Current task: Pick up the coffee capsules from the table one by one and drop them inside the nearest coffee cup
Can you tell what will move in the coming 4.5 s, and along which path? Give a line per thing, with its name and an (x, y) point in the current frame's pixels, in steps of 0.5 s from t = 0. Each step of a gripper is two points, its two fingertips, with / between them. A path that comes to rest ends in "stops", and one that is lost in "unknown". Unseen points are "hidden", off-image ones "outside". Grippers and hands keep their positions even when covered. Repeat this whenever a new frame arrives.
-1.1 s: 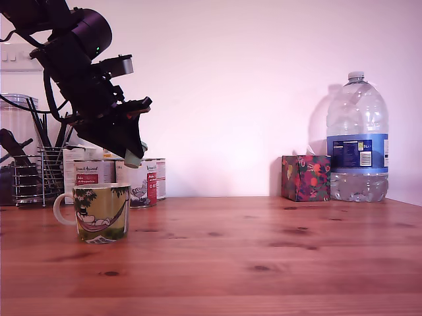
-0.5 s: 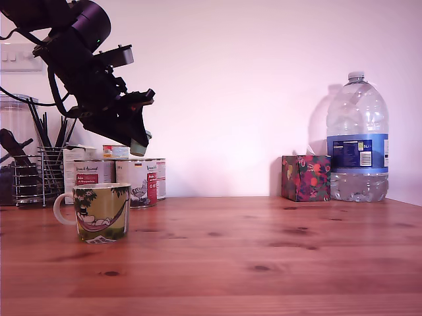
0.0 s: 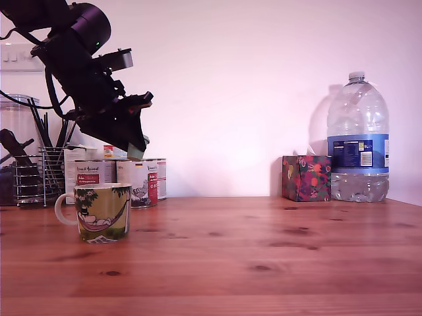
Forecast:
pale green coffee capsule: (137, 147) (117, 134) (96, 135) (96, 149) (103, 172) hidden hidden hidden hidden hidden
gripper: (133, 151)/(143, 150) (118, 130)/(129, 128) (82, 141)/(94, 139) (93, 160)/(105, 159) (97, 180)/(109, 178) (93, 186)/(105, 185) (86, 184)/(119, 182) (97, 159)/(115, 158) (97, 108)/(97, 108) (73, 101)/(74, 101)

